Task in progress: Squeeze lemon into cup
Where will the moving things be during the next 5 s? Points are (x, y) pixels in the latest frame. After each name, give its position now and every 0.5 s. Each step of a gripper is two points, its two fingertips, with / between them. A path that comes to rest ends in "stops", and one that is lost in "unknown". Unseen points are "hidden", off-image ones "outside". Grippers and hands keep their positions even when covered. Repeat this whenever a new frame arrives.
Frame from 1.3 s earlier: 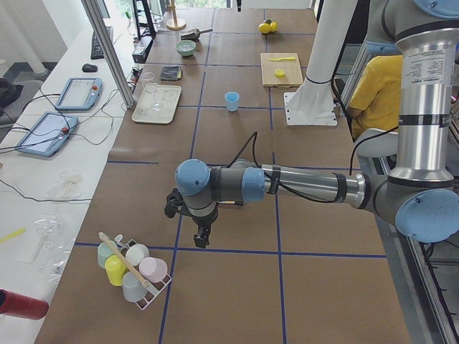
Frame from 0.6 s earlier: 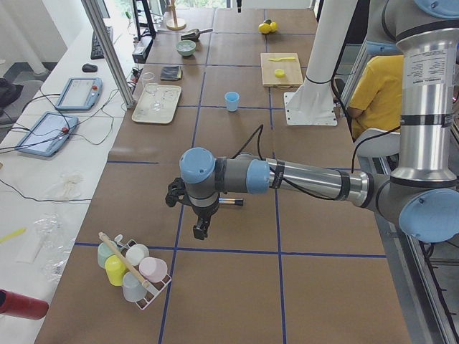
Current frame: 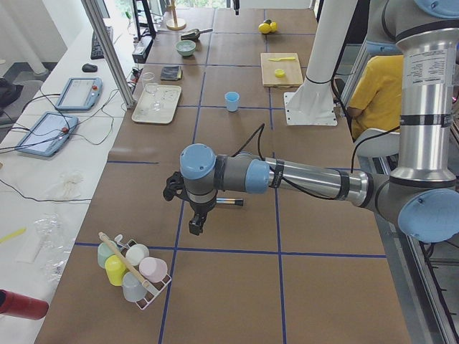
robot's left gripper: (200, 231)/(211, 207) (197, 226)/(209, 203) (195, 223)/(208, 201) stops
robot's right gripper: (237, 17)/(235, 12) (237, 23)/(235, 18) (248, 40)/(246, 35) (272, 61)/(270, 55) (282, 71)/(280, 64) (282, 75)/(279, 67) (281, 77)/(279, 69) (281, 77)/(278, 70) (280, 77)/(278, 71) (279, 77)/(277, 71) (277, 75)/(276, 72)

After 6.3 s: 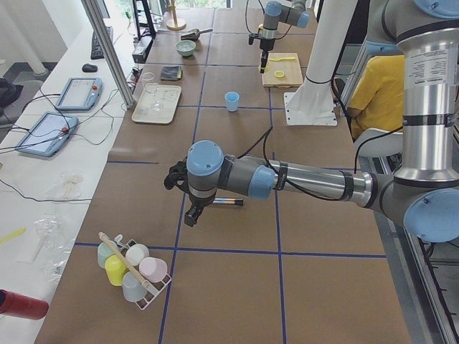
yellow lemon slice: (265, 69) (255, 76) (245, 83) (237, 89) (236, 91) (235, 92) hidden hidden hidden hidden hidden
robot's left gripper: (194, 222)/(208, 200) (194, 222)/(208, 200) (194, 222)/(208, 201) (195, 223)/(209, 201) (195, 223)/(209, 201) (195, 222)/(208, 200) (193, 219)/(205, 196) (197, 213)/(206, 191) (198, 210)/(202, 190) (204, 205)/(207, 188) (204, 208)/(208, 193)
robot's right gripper: (262, 75)/(262, 72) (246, 85)/(247, 82) (236, 94)/(237, 91) (233, 95)/(235, 92) (232, 97)/(234, 93) (232, 99)/(234, 94) (232, 99)/(234, 92) (232, 90)/(235, 84) (233, 75)/(236, 70) stops

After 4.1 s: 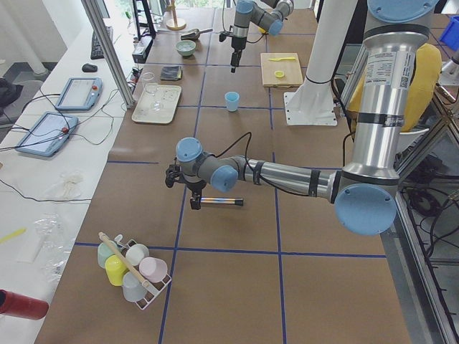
steel muddler with black tip: (219, 201) (219, 201) (219, 200) (218, 196) (216, 164) (218, 119) (219, 85) (220, 79) (219, 73) (222, 78) (225, 84)
robot's left gripper: (198, 208)/(202, 189) (205, 206)/(208, 189) (205, 208)/(208, 195) (206, 201)/(207, 196) (202, 160)/(205, 156) (204, 110)/(208, 107) (205, 81)/(208, 77) (210, 75)/(213, 71) (210, 68)/(213, 64) (214, 72)/(217, 68) (217, 77)/(220, 73)
robot's right gripper: (233, 75)/(236, 69) (233, 74)/(237, 69) (233, 74)/(237, 69) (234, 74)/(237, 69) (231, 71)/(235, 66) (228, 67)/(232, 62) (224, 63)/(229, 57) (223, 59)/(228, 53) (221, 55)/(227, 50) stops

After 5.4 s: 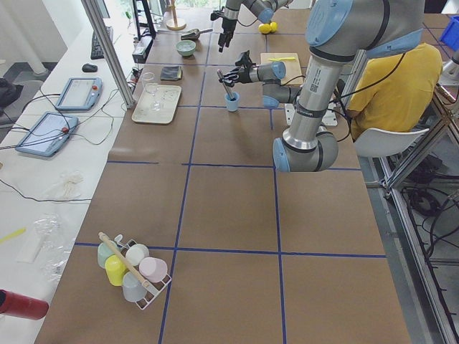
steel muddler with black tip: (227, 88) (227, 89) (227, 87) (225, 74) (223, 62) (216, 74) (213, 92) (216, 122) (220, 153) (223, 174) (223, 181)
robot's left gripper: (219, 81)/(222, 78) (220, 83)/(223, 80) (221, 84)/(223, 81) (221, 76)/(223, 73) (217, 55)/(220, 52) (209, 58)/(213, 55) (202, 87)/(205, 84) (202, 135)/(206, 131) (206, 158)/(209, 154) (212, 179)/(214, 174) (214, 189)/(215, 184)

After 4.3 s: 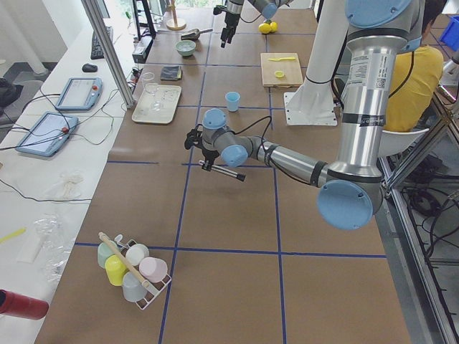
steel muddler with black tip: (222, 171) (223, 178) (224, 185) (224, 192) (224, 195) (224, 195) (224, 195) hidden hidden hidden hidden
robot's left gripper: (208, 170)/(211, 165) (214, 187)/(216, 182) (213, 189)/(213, 184) (212, 196)/(212, 191) (211, 198)/(213, 192) (209, 199)/(213, 183) (195, 188)/(202, 171) (184, 199)/(195, 180) (180, 221)/(193, 200) (188, 241)/(200, 218) (210, 242)/(219, 217)
robot's right gripper: (223, 50)/(228, 46) (223, 50)/(229, 46) (223, 50)/(229, 46) (223, 50)/(229, 46) (223, 50)/(229, 46) (223, 49)/(229, 45) (225, 49)/(230, 44) (222, 39)/(225, 33) (226, 22)/(225, 15) (233, 16)/(230, 11) (234, 17)/(230, 12)

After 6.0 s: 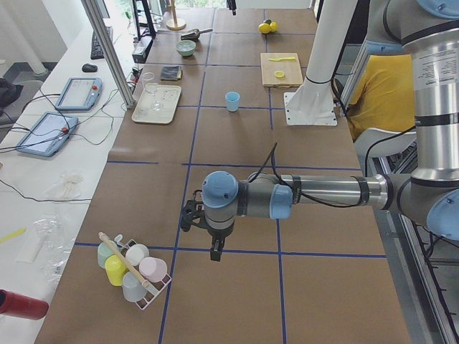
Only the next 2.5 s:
robot's left gripper: (218, 256)/(224, 230) (208, 247)/(213, 221) stops

